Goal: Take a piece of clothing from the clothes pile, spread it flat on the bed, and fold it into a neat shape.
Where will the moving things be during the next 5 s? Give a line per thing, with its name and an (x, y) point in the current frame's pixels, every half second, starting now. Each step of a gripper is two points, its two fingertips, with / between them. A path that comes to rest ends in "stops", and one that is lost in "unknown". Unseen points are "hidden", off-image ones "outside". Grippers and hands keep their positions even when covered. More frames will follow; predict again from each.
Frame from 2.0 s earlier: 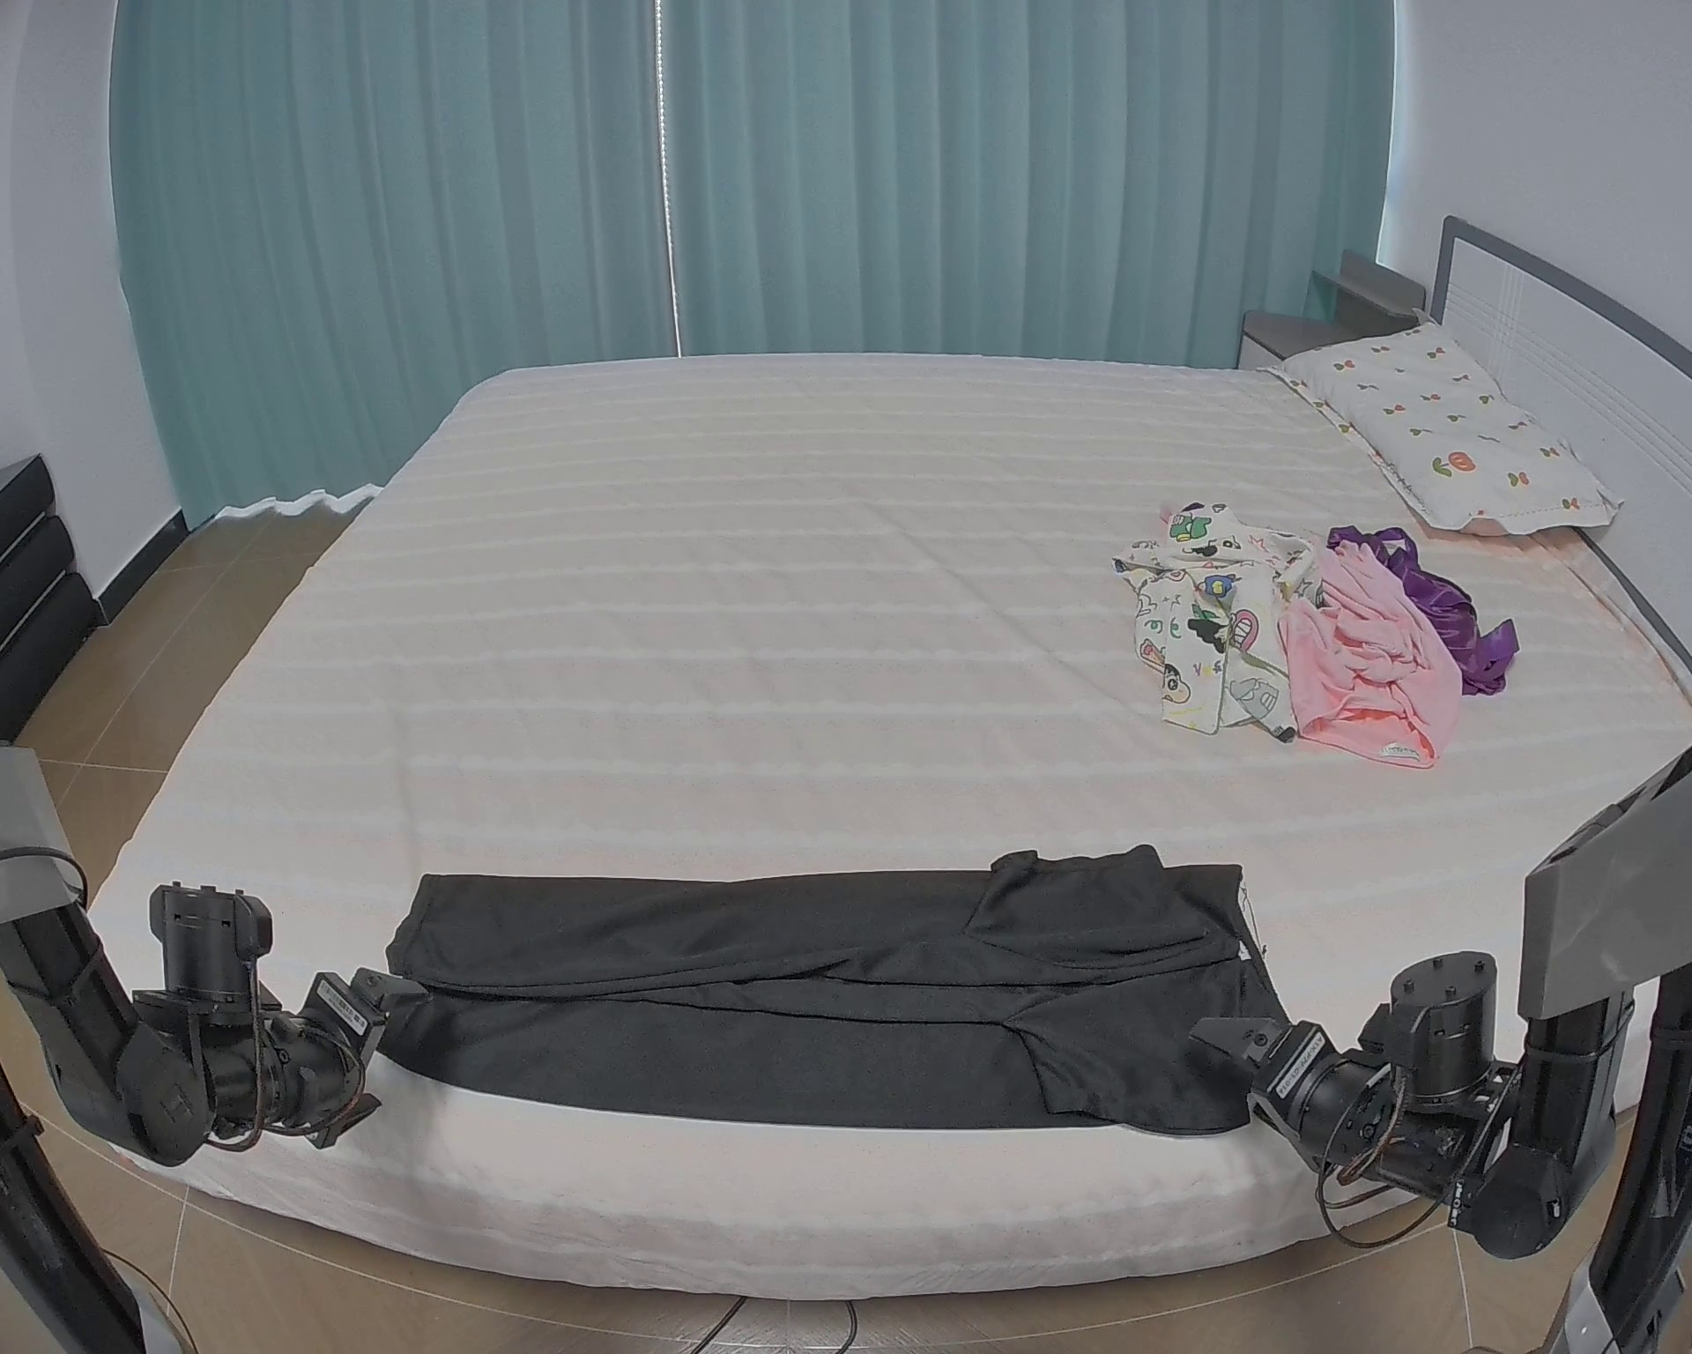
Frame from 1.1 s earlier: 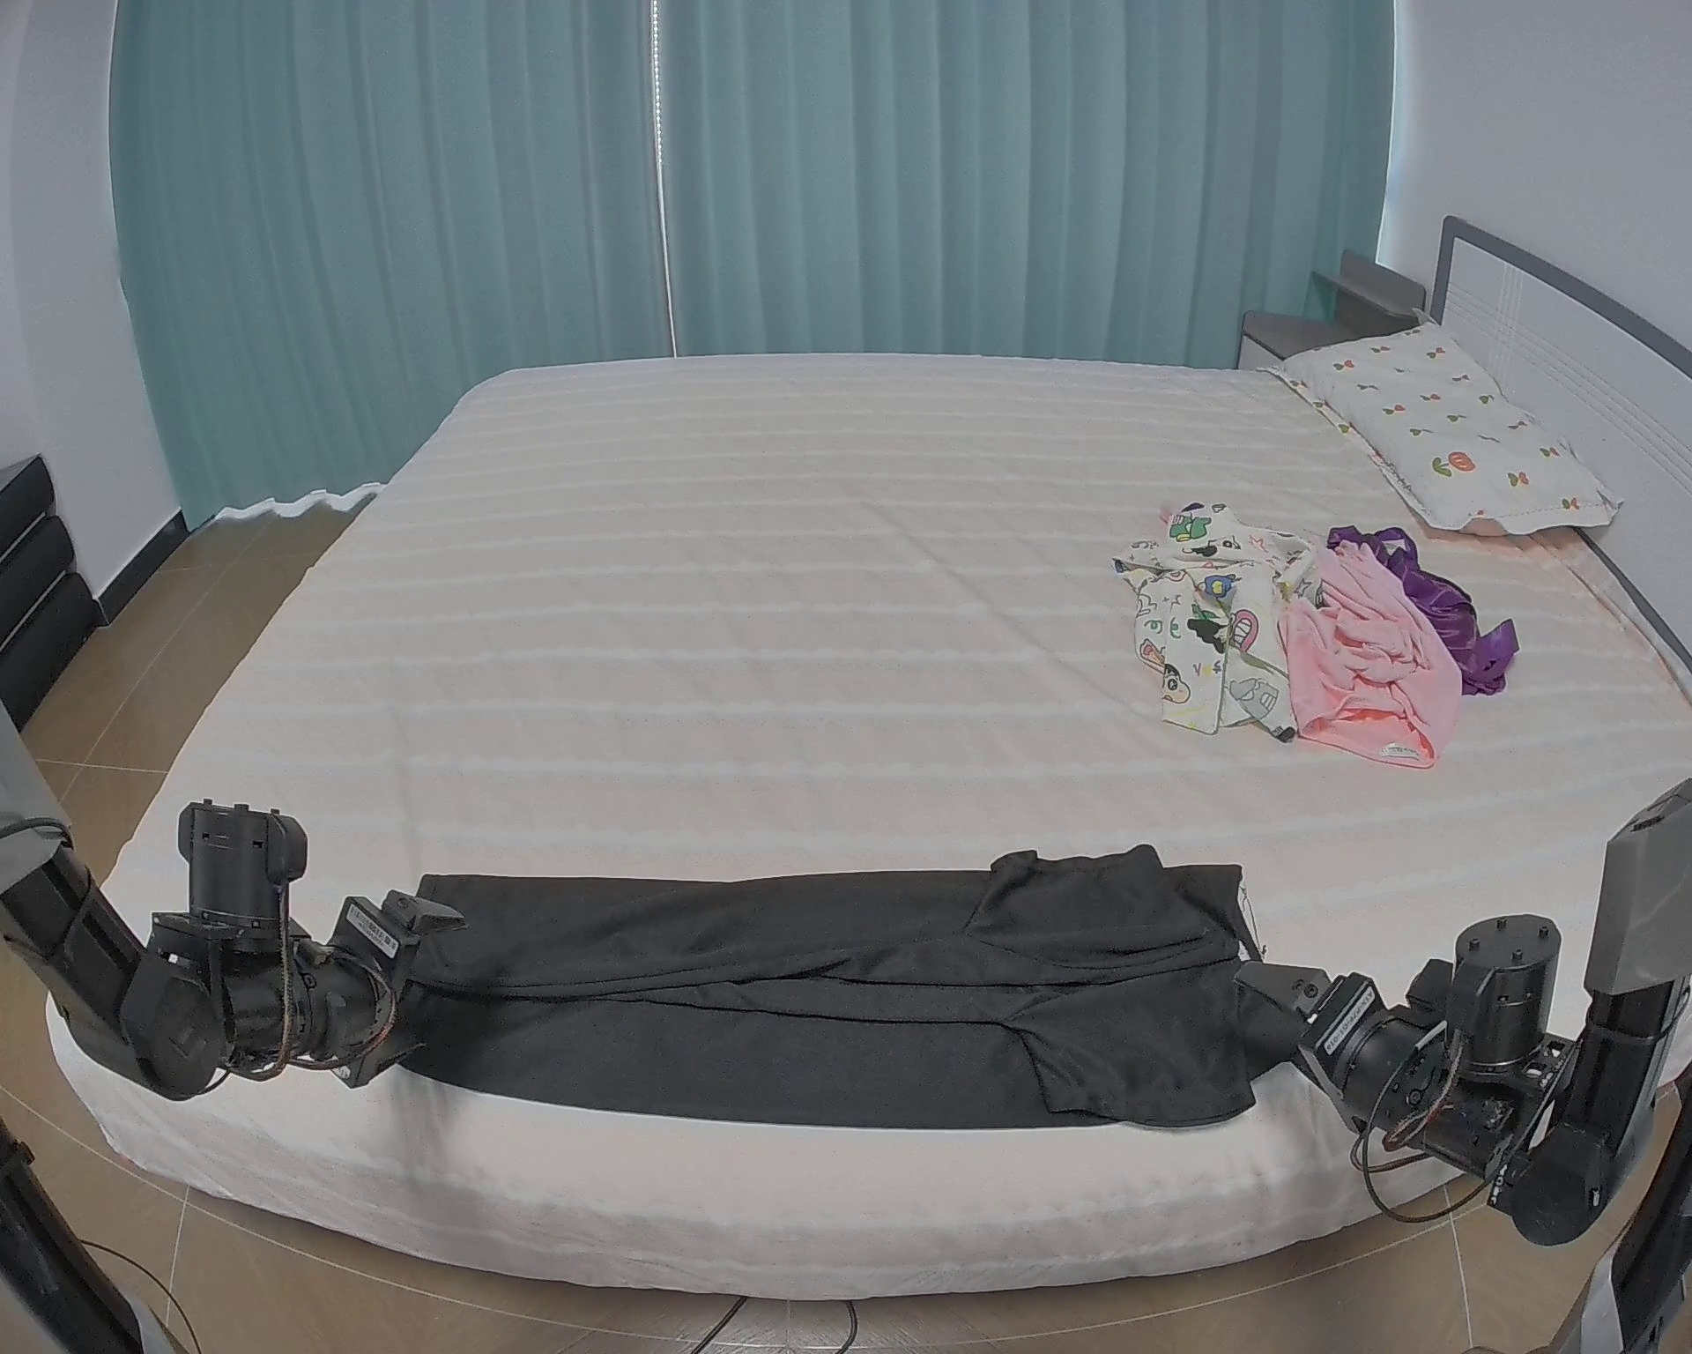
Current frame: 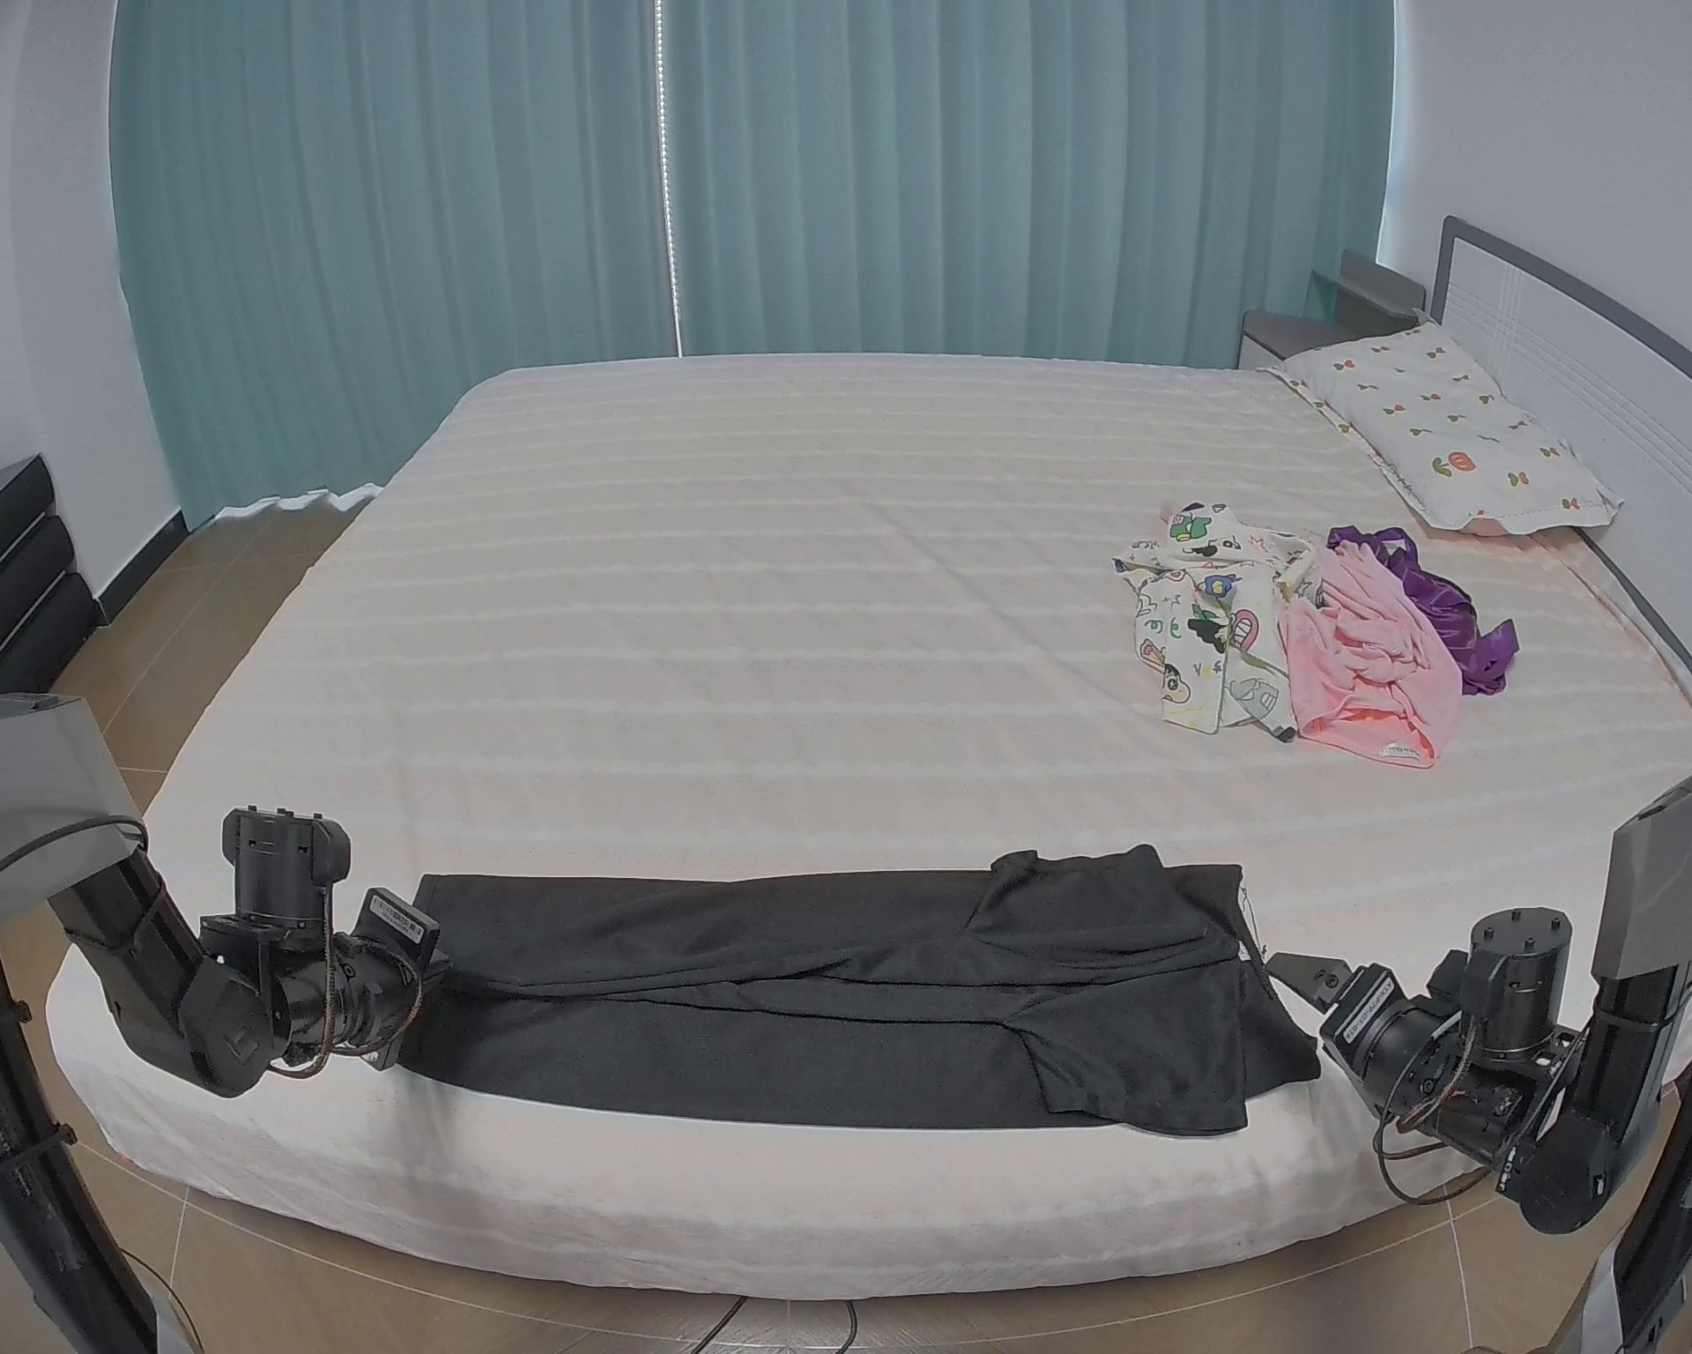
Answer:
black shirt: (854, 997) (854, 997) (854, 997) (854, 997) (854, 997) (854, 997) (854, 994) (852, 981) (850, 962) (847, 944) (843, 925)
robot's left gripper: (444, 967)/(446, 961) (437, 948)/(439, 941) (435, 939)/(437, 933) (432, 936)/(434, 930) (430, 935)/(432, 929) (427, 934)/(429, 927) (425, 914)/(427, 907) (418, 784)/(420, 778) (417, 806)/(419, 800) (421, 775)/(423, 768) (410, 739)/(411, 733)
robot's right gripper: (1277, 959)/(1330, 1038) (1309, 890)/(1354, 975) (1193, 874)/(1249, 954) (1129, 846)/(1190, 929) (1109, 853)/(1172, 933) (1110, 863)/(1176, 944) (1153, 882)/(1156, 887) (1165, 804)/(1168, 809) (1181, 831)/(1184, 836) (1174, 729)/(1178, 733) (1192, 698)/(1196, 701)

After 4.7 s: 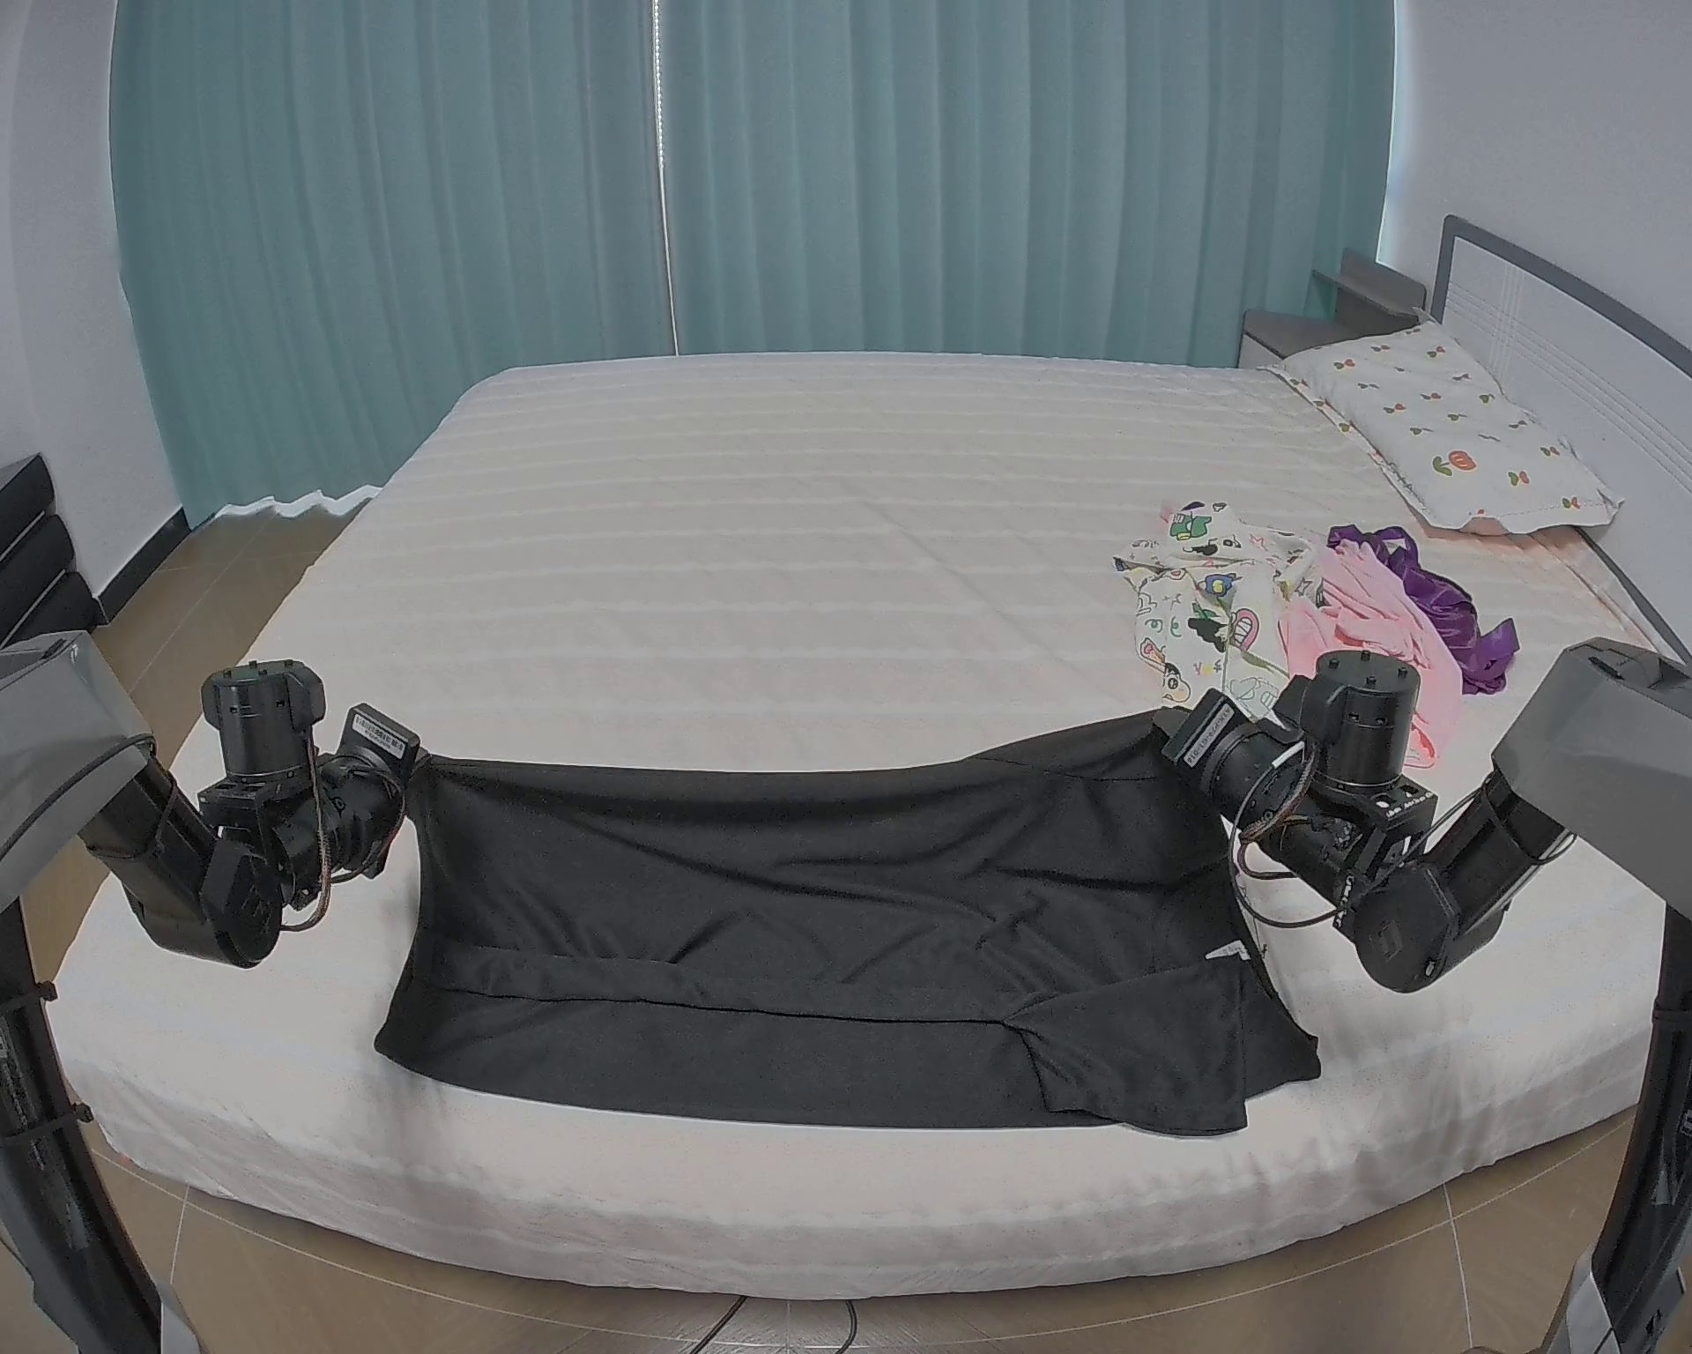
black shirt: (846, 936) (840, 917) (838, 926) (849, 971) (854, 984) stops
robot's left gripper: (421, 761)/(423, 755) (406, 731)/(408, 724) (399, 736)/(401, 730) (417, 864)/(420, 859) (433, 938)/(436, 932) (434, 956)/(437, 951) (399, 987)/(454, 898) (340, 947)/(380, 839) (348, 951)/(387, 843) (342, 940)/(400, 854) (398, 949)/(474, 890)
robot's right gripper: (1166, 710)/(1170, 713) (1203, 697)/(1207, 701) (1208, 711)/(1211, 714) (1208, 854)/(1212, 857) (1204, 926)/(1208, 929) (1209, 944)/(1213, 946) (1188, 904)/(1269, 947) (1300, 869)/(1350, 951) (1329, 893)/(1366, 983) (1323, 910)/(1362, 999) (1300, 931)/(1343, 1017)

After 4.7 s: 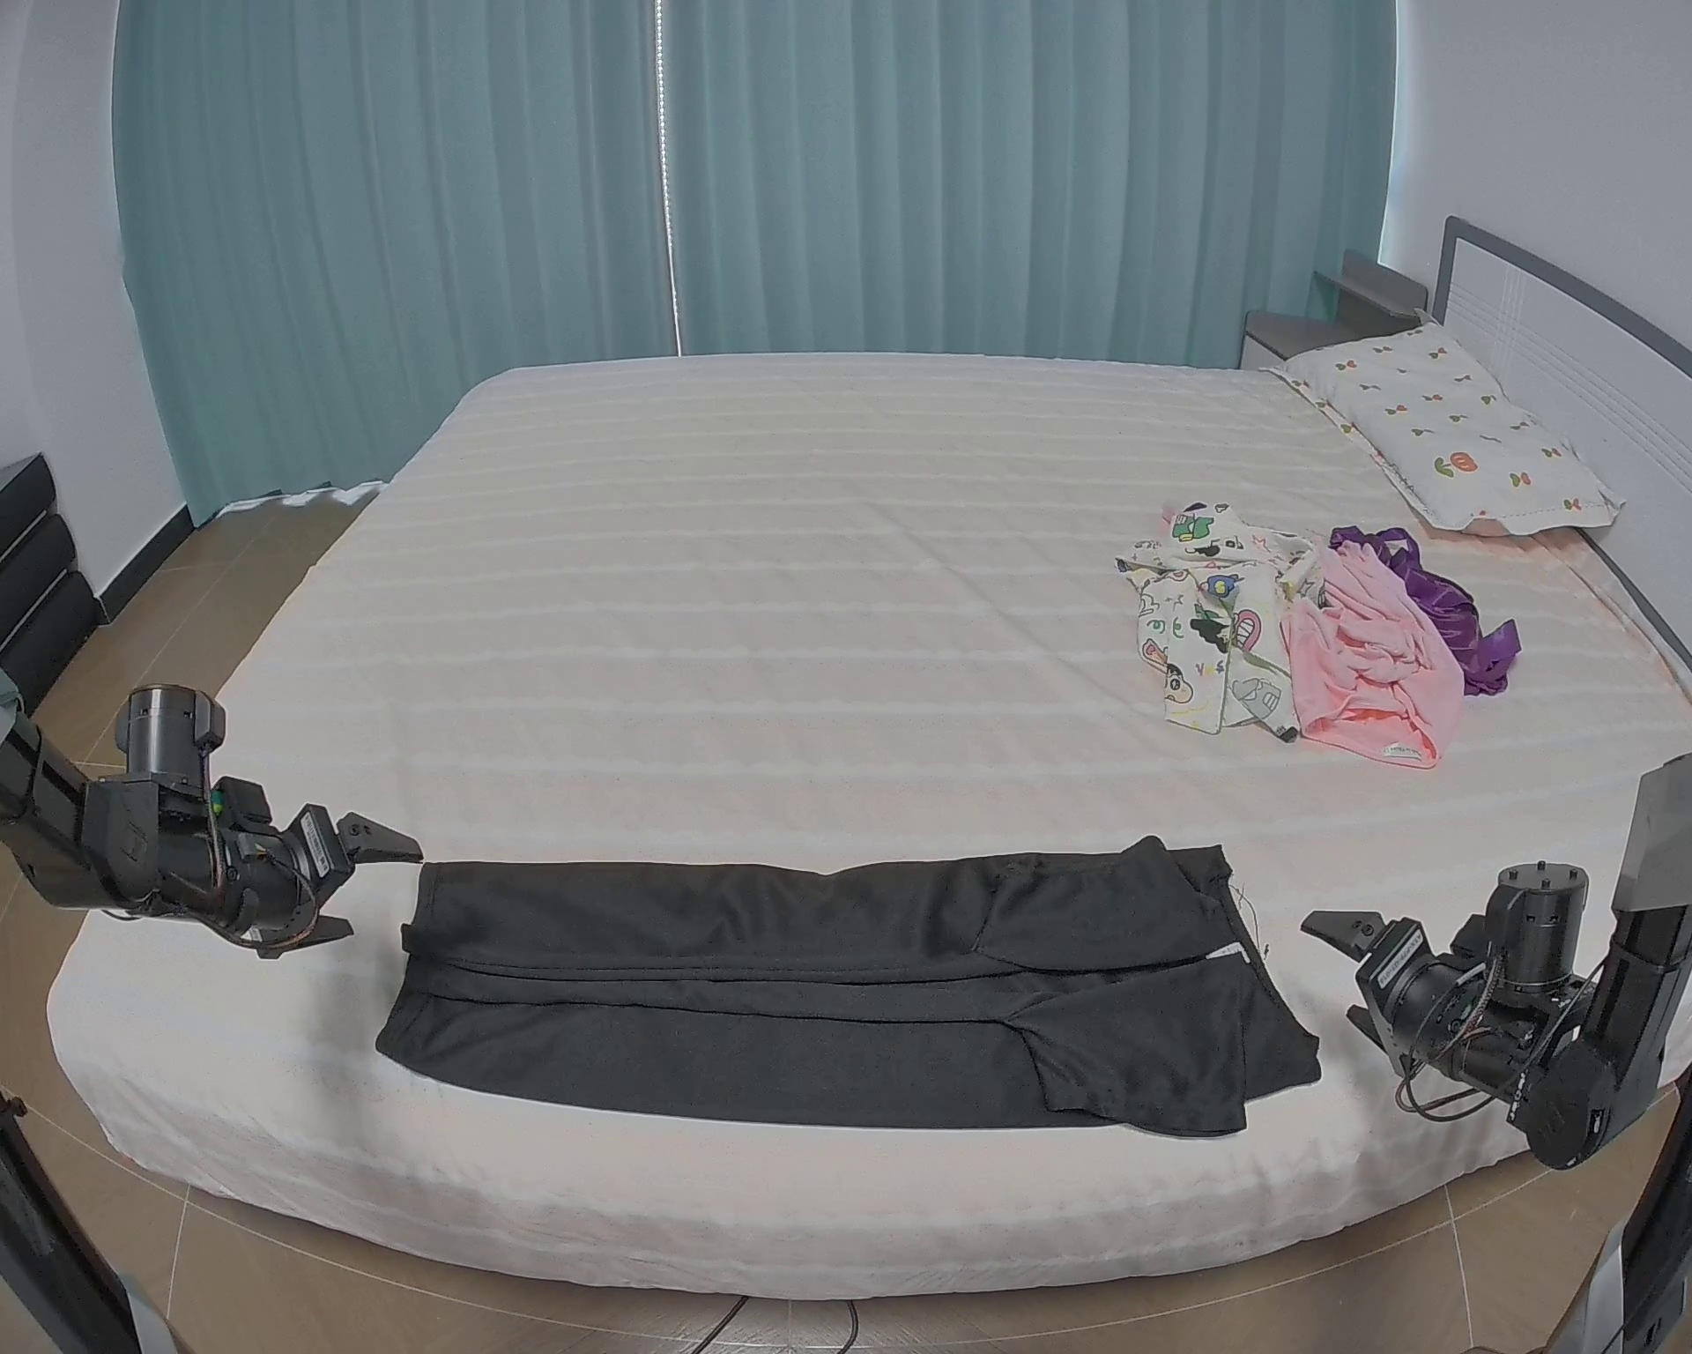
black shirt: (854, 989) (854, 989) (854, 989) (854, 989) (851, 988) (839, 987) (828, 989) (844, 990) (861, 993) (799, 999) (711, 1003)
robot's left gripper: (351, 926)/(419, 854) (405, 962)/(482, 907) (412, 964)/(493, 914) (428, 962)/(502, 918) (453, 948)/(460, 943) (423, 913)/(431, 907) (396, 893)/(402, 886) (483, 912)/(490, 904) (556, 913)/(565, 904) (566, 907)/(574, 898) (580, 904)/(589, 894)
robot's right gripper: (1313, 917)/(1355, 1005) (1299, 925)/(1341, 1011) (1288, 940)/(1331, 1023) stops

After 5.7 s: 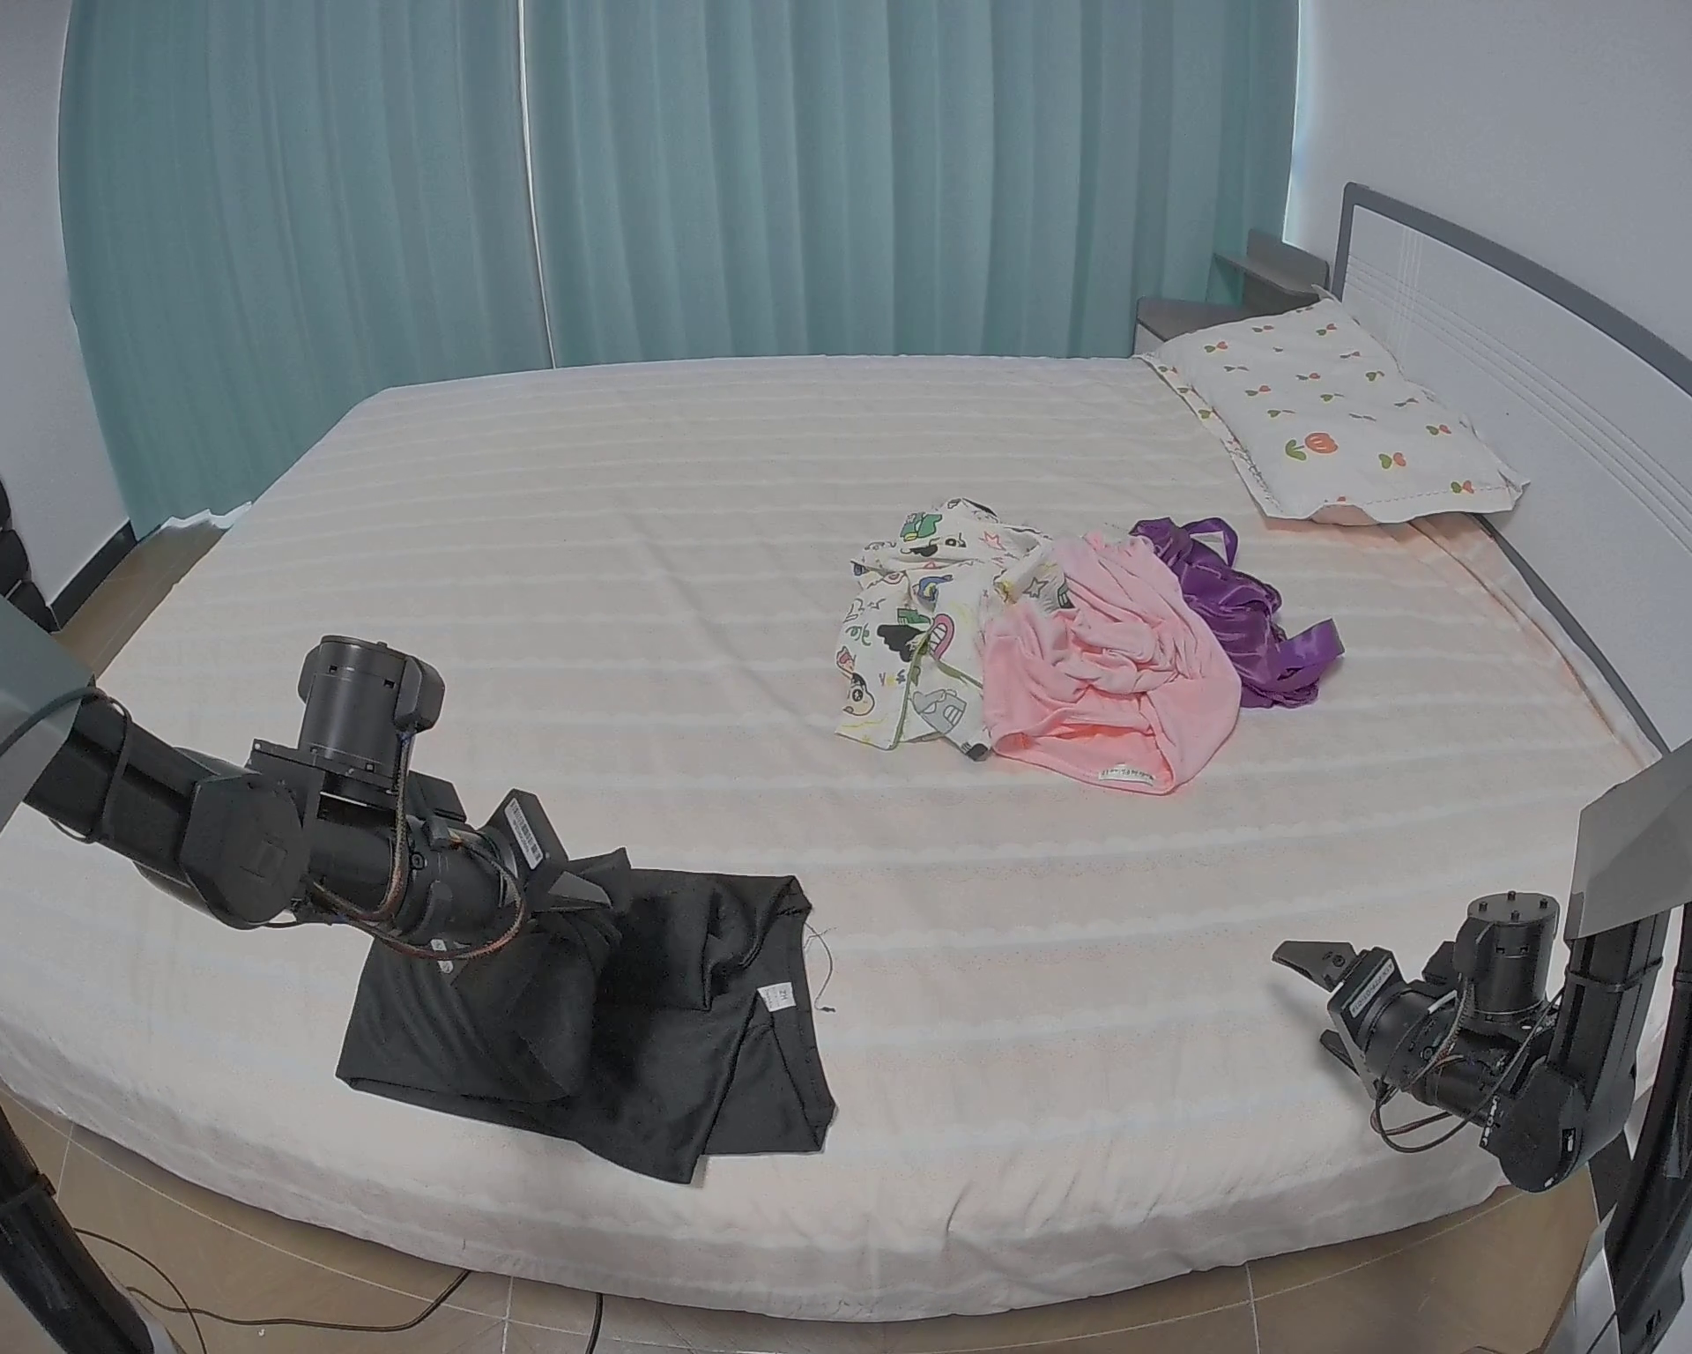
black shirt: (595, 1010) (603, 1018) (609, 1020) (627, 1021) (634, 1021) (639, 987) (646, 972) (734, 971) (864, 971) (913, 979) (941, 989)
robot's left gripper: (596, 913)/(605, 903) (659, 933)/(669, 922) (736, 945)/(745, 935) (720, 975)/(803, 864) (665, 937)/(731, 808) (579, 968)/(638, 841) (515, 945)/(564, 818) (480, 950)/(518, 818) (451, 947)/(479, 815) (455, 957)/(483, 827) (456, 960)/(484, 830)
robot's right gripper: (1283, 947)/(1327, 1030) (1282, 949)/(1326, 1031) (1280, 951)/(1324, 1033) (1280, 952)/(1323, 1035) (1278, 958)/(1323, 1040) (1280, 961)/(1324, 1043) (1273, 962)/(1320, 1043) (1236, 960)/(1288, 1036) (1118, 1008)/(1202, 1054) (1073, 993)/(1176, 1026) (1179, 1032)/(1185, 1034)

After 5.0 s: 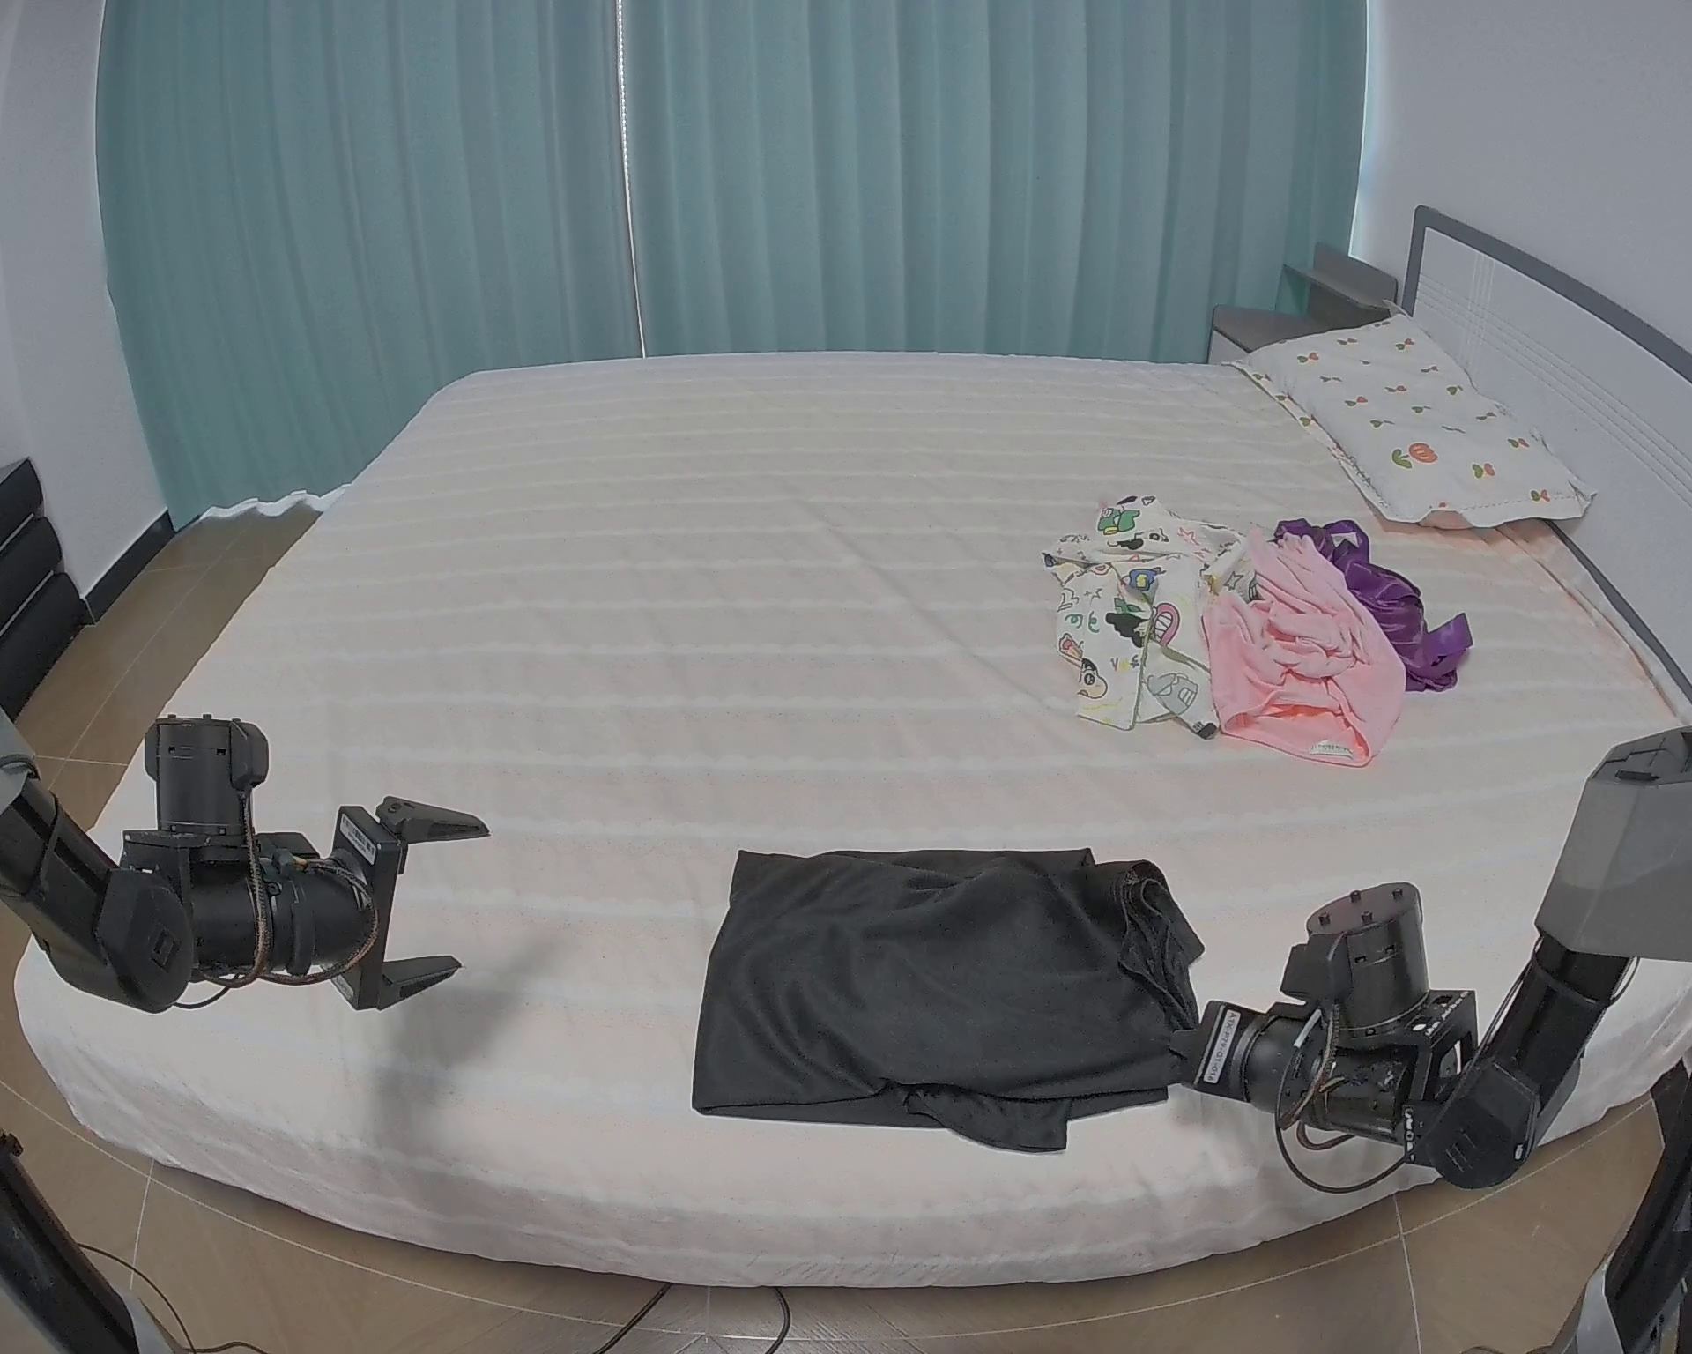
robot's right gripper: (1179, 1032)/(1185, 1034) (1175, 1033)/(1241, 1054) (1141, 896)/(1240, 939) (1086, 865)/(1165, 892) (1181, 842)/(1186, 844) (1191, 841)/(1214, 860) (1177, 878)/(1256, 938) (1145, 1014)/(1231, 1043) (1200, 1068)/(1205, 1069) (1219, 1083)/(1224, 1084) (1180, 1059)/(1270, 1073)

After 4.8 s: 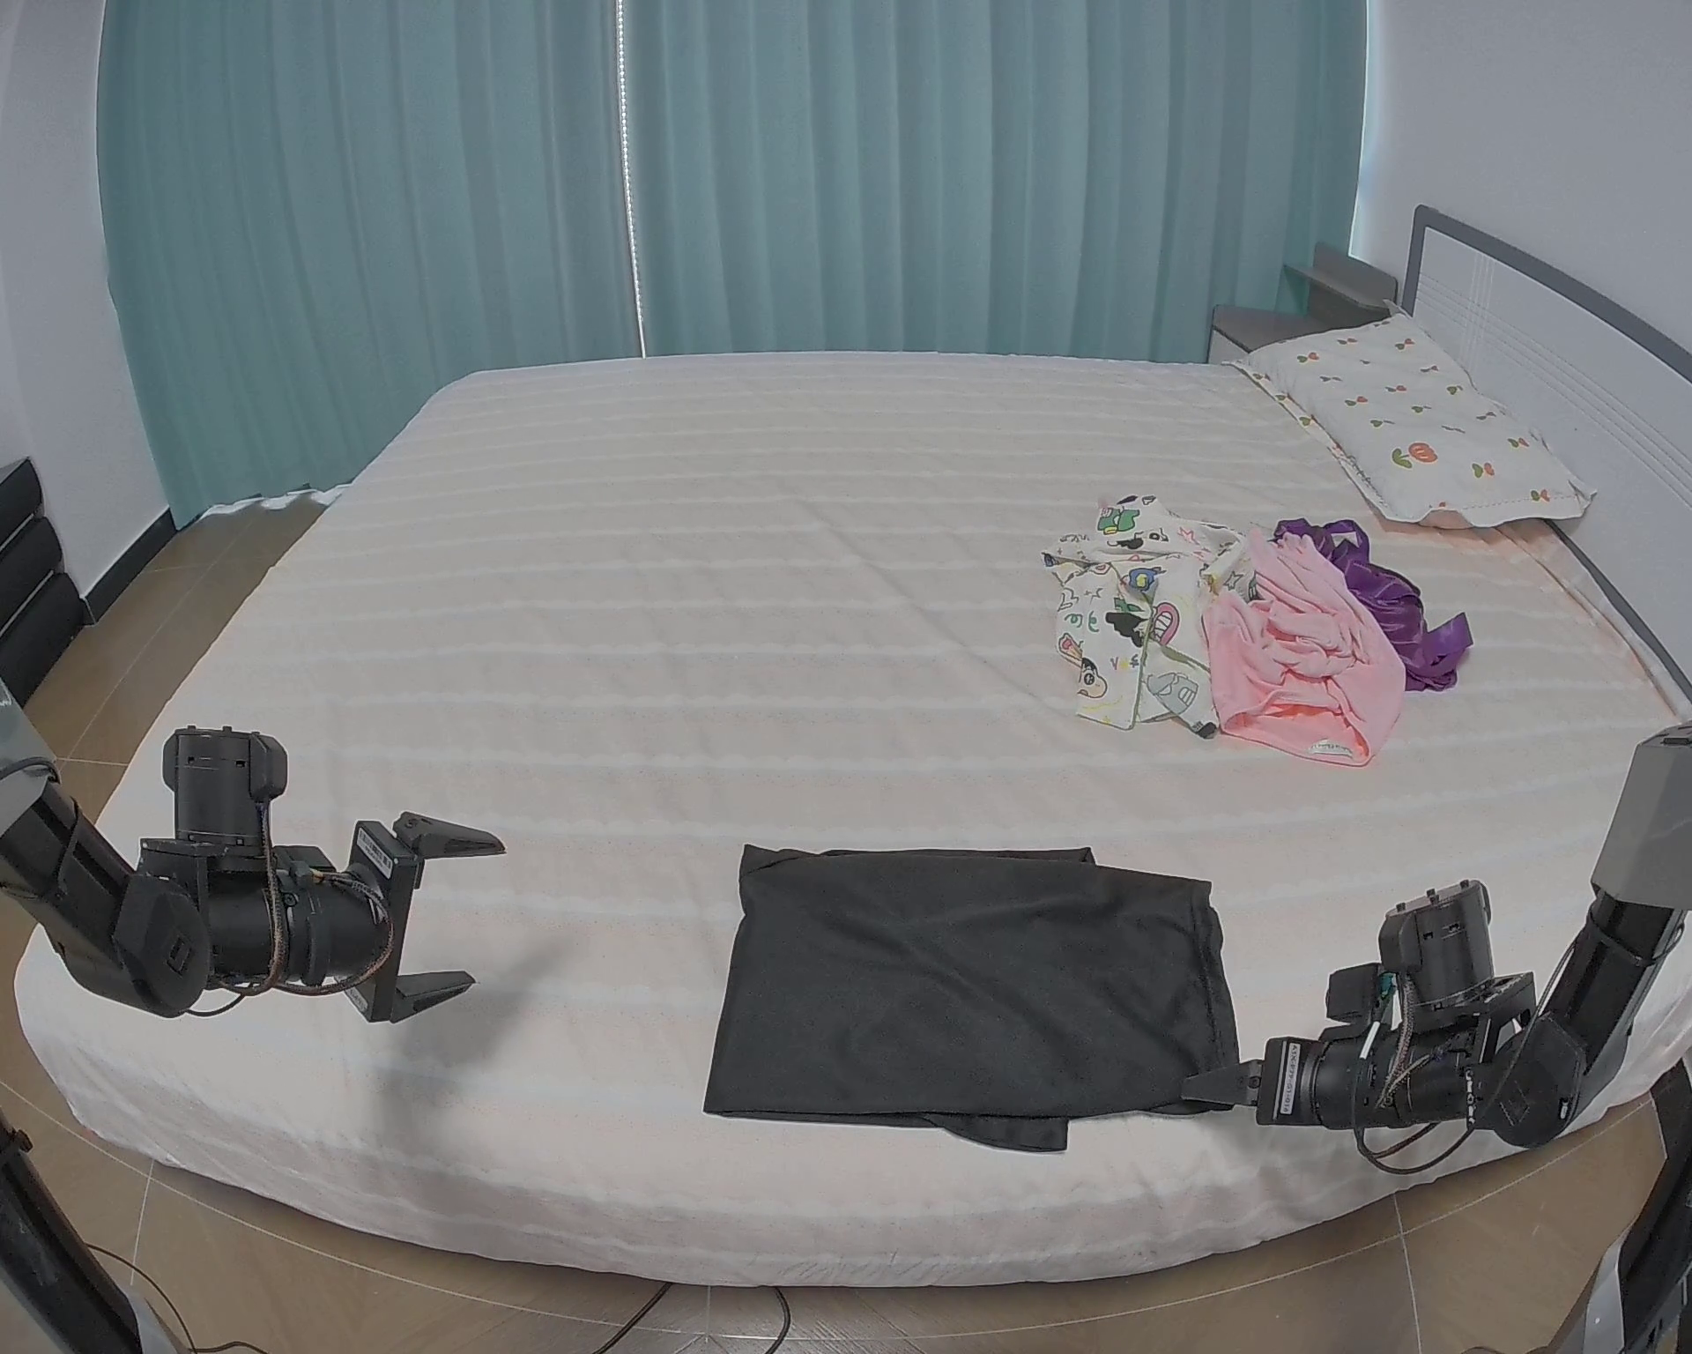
black shirt: (968, 992) (968, 992) (969, 991) (970, 989) (970, 989) (960, 991) (897, 999) (851, 1021) (851, 1058) (851, 1079) (851, 1079)
robot's left gripper: (471, 976)/(500, 848) (476, 980)/(507, 853) (483, 987)/(515, 860) (484, 991)/(517, 865) (486, 992)/(519, 865) (512, 1000)/(550, 874) (577, 969)/(633, 856) (551, 953)/(622, 864) (560, 964)/(636, 883) (592, 1029)/(680, 978) (630, 1050)/(722, 1008)
robot's right gripper: (1191, 1081)/(1253, 1088) (1193, 947)/(1273, 991) (1157, 841)/(1231, 899) (1193, 844)/(1197, 848) (1190, 819)/(1245, 885) (1275, 898)/(1329, 970) (1288, 943)/(1341, 1014) (1279, 955)/(1333, 1025) (1276, 957)/(1331, 1025) stops

